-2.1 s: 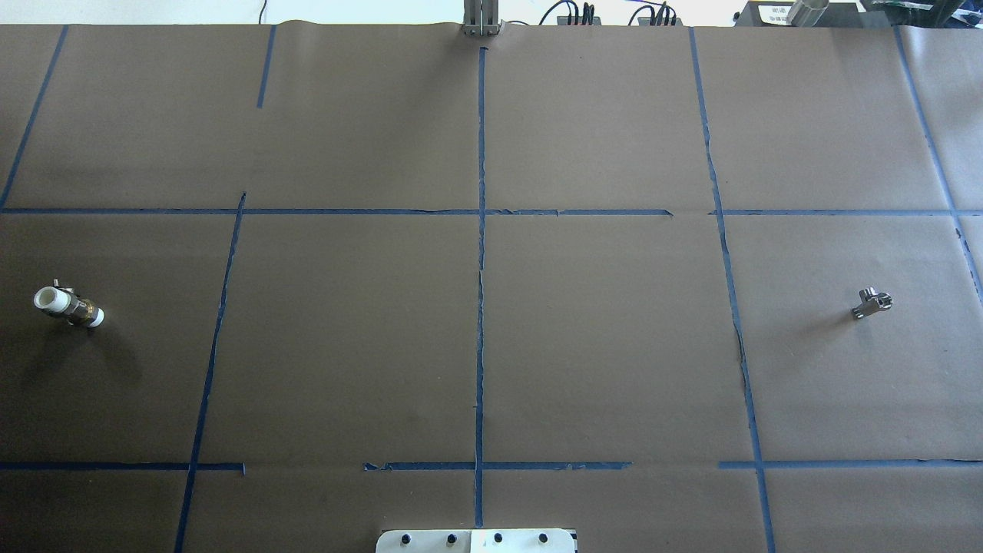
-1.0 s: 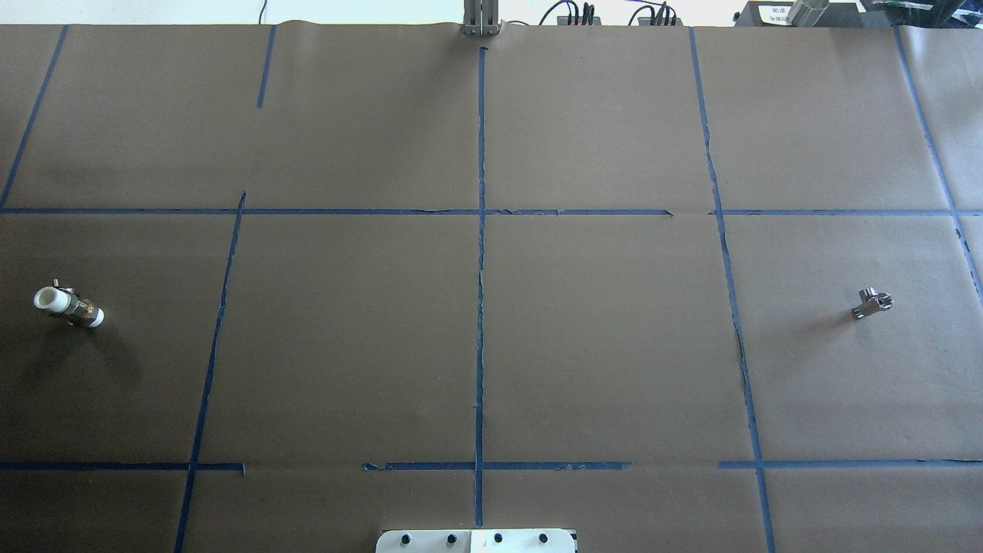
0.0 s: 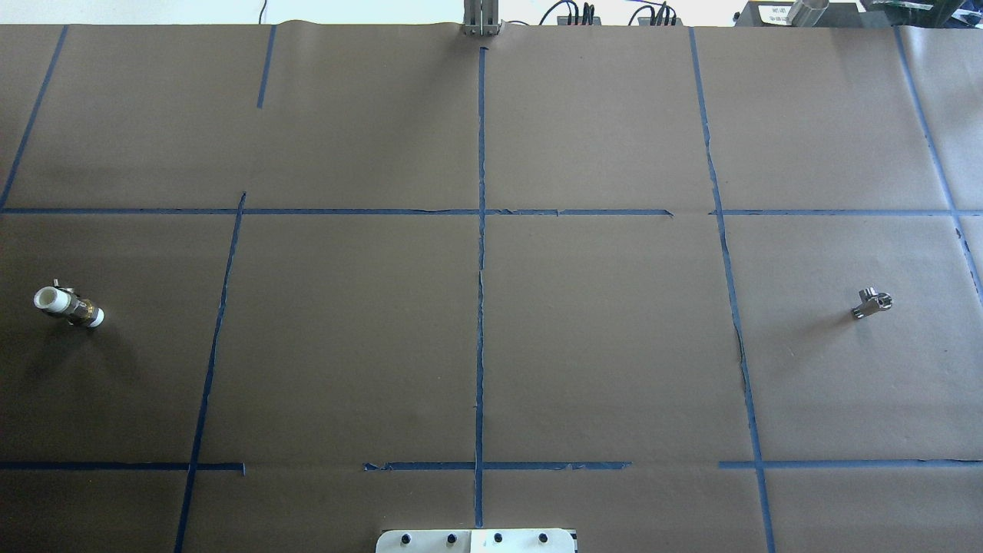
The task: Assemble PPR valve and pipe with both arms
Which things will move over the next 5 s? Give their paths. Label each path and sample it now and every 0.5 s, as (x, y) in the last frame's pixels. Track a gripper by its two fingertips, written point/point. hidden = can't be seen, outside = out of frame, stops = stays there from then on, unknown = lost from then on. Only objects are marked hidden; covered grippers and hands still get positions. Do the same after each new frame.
white and brass PPR valve: (69, 307) (69, 307) (69, 307) (69, 307) (71, 307) (78, 303) (109, 294) (233, 289) (358, 284) (426, 291) (488, 306)
robot's left gripper: outside outside/(52, 267) (16, 285)/(73, 288) (24, 297)/(81, 300) (49, 302)/(75, 304) (56, 297)/(77, 298) (78, 277)/(99, 278) (183, 241)/(207, 239) (335, 274)/(360, 266) (462, 294)/(484, 282) (480, 306)/(501, 295)

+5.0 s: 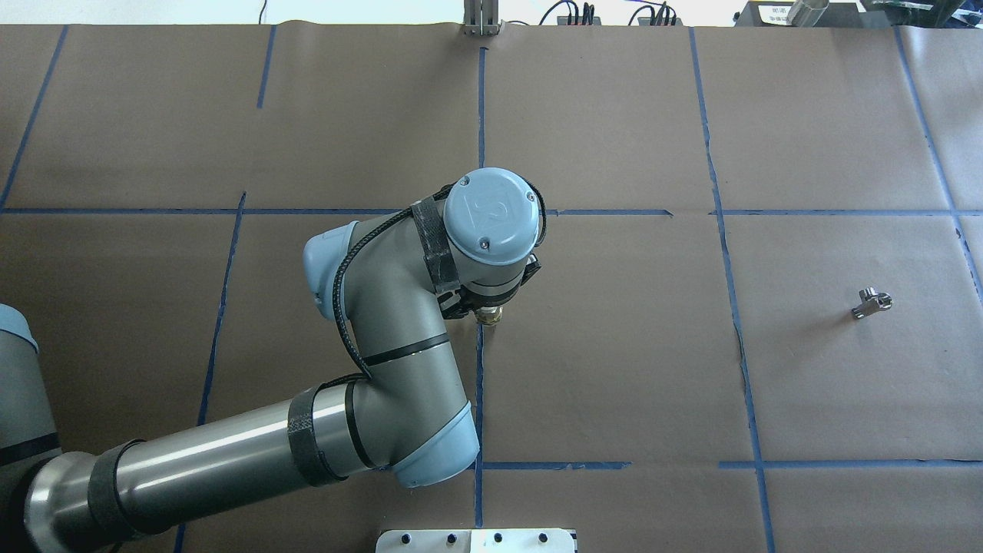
robot's left gripper: (480, 305)/(501, 294) (476, 306)/(497, 296) (464, 307)/(503, 290) (432, 296)/(493, 279) (307, 255)/(372, 257) (112, 192)/(171, 212) outside outside stops
robot's right gripper: outside outside outside outside outside outside (971, 185)/outside (898, 198)/(950, 193) (854, 253)/(906, 250) (852, 292)/(903, 286) (850, 299)/(901, 292)

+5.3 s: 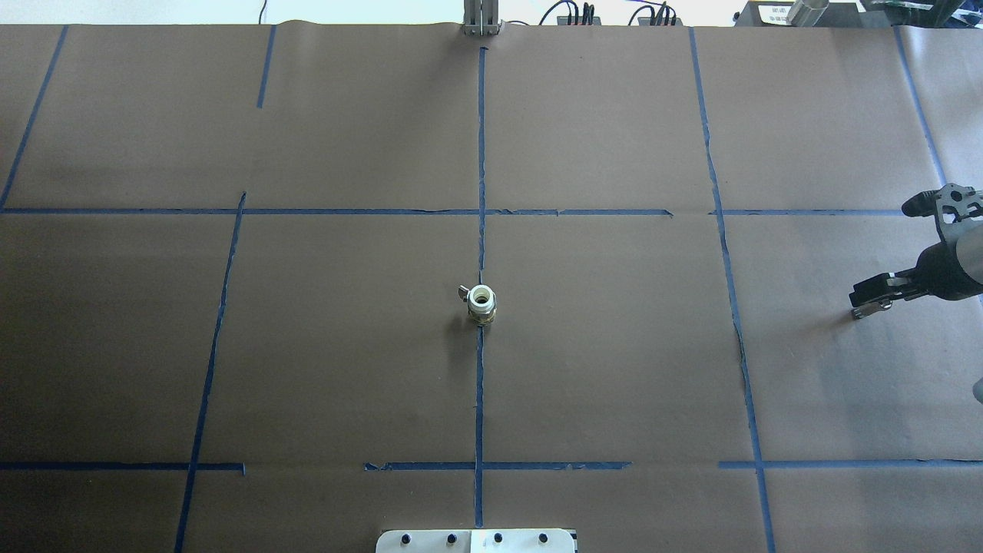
metal tee pipe fitting: (872, 303) (843, 280) (815, 257) (786, 234) (679, 216) (571, 232) (502, 272) (480, 291) stops
robot's right gripper: (851, 299)/(894, 293) (860, 300)/(876, 298) (845, 292)/(860, 290) (768, 228)/(785, 228) (648, 201)/(665, 205) (542, 223)/(560, 232) (490, 274)/(507, 285) (471, 281)/(487, 292) (476, 278)/(493, 289) (475, 283)/(492, 294) (474, 288)/(491, 299)

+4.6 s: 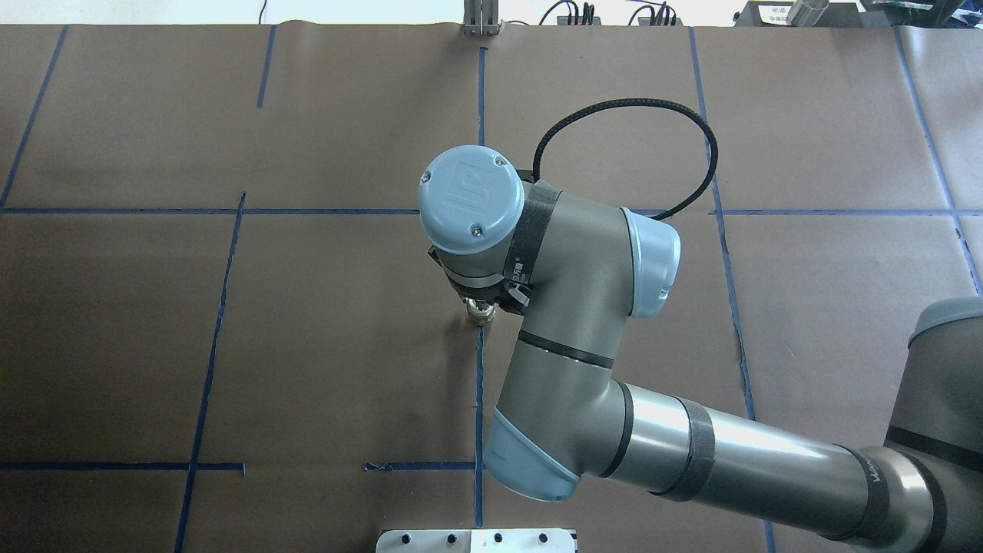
robot's right gripper: (475, 285)/(492, 296) (474, 288)/(490, 298) (475, 283)/(492, 293) (475, 278)/(491, 288) (475, 276)/(492, 287) (477, 278)/(494, 288) (476, 280)/(492, 290) (474, 280)/(490, 290) (474, 281)/(492, 291) (461, 266)/(513, 291) (543, 188)/(606, 205)

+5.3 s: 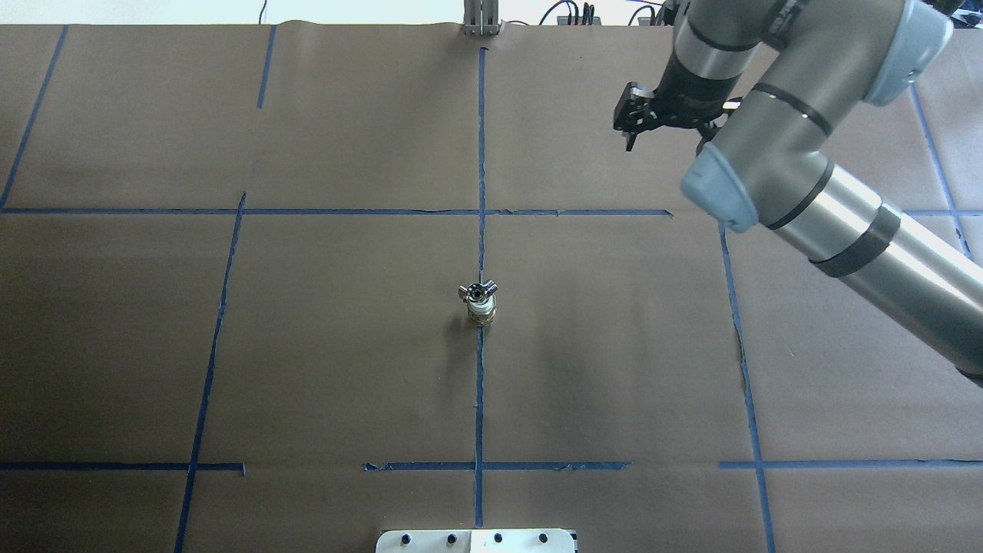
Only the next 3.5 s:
robot's right gripper: (635, 146)/(698, 154) (812, 147)/(872, 139) (961, 204)/outside outside outside stops

